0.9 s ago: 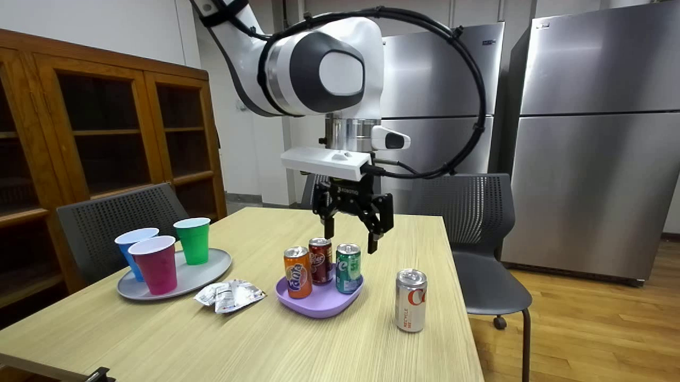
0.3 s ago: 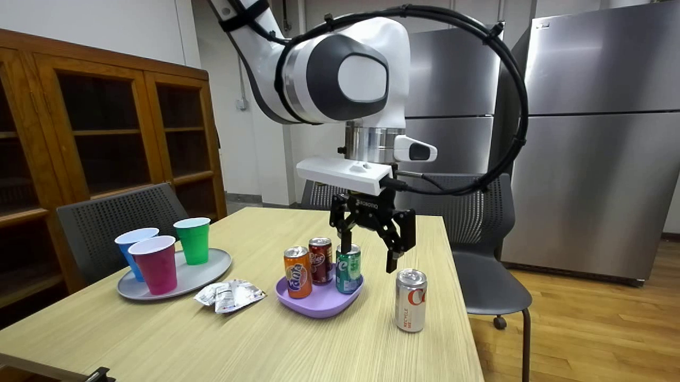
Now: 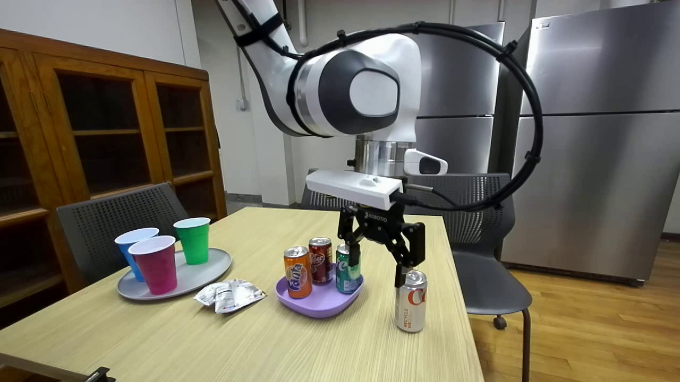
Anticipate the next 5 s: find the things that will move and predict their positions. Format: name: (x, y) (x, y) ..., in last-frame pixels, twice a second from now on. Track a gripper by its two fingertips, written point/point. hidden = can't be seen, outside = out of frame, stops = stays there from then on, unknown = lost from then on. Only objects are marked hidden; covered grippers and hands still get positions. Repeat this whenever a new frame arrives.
silver Diet Coke can: (410, 300) (410, 300) (410, 300) (410, 300) (410, 300) (409, 300) (387, 290) (364, 279) (340, 267) (327, 268) (327, 270)
gripper: (398, 285)/(354, 267) (411, 297)/(369, 278) (424, 301)/(382, 283) (431, 300)/(389, 282) (423, 297)/(395, 285) (422, 297)/(395, 285) (408, 292)/(381, 280) (380, 273)/(353, 262) (350, 263)/(325, 254) (338, 263)/(313, 255) (338, 266)/(314, 258)

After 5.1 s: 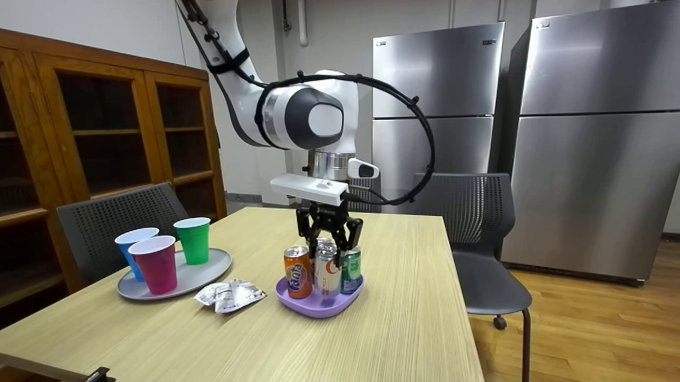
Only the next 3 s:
gripper: (338, 266)/(314, 259) (338, 271)/(315, 264) (341, 271)/(313, 263) (348, 256)/(313, 246) (346, 225)/(309, 217) stops

